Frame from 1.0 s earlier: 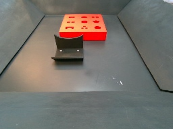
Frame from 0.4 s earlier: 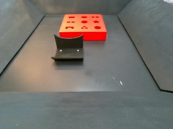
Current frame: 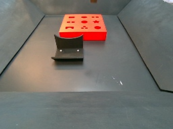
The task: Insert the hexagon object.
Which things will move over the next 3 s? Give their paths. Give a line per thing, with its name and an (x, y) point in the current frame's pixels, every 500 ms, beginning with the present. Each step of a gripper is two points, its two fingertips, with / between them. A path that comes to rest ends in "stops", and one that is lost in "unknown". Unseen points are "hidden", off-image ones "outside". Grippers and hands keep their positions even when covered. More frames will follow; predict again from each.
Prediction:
brown hexagonal peg: (95, 0) (95, 5) (98, 14) (99, 16) (97, 19) (96, 22) (95, 25)
robot gripper: outside outside (94, 11)/(102, 10) (95, 13)/(102, 12) (94, 17)/(101, 15) (93, 20)/(100, 18) (92, 22)/(99, 21)

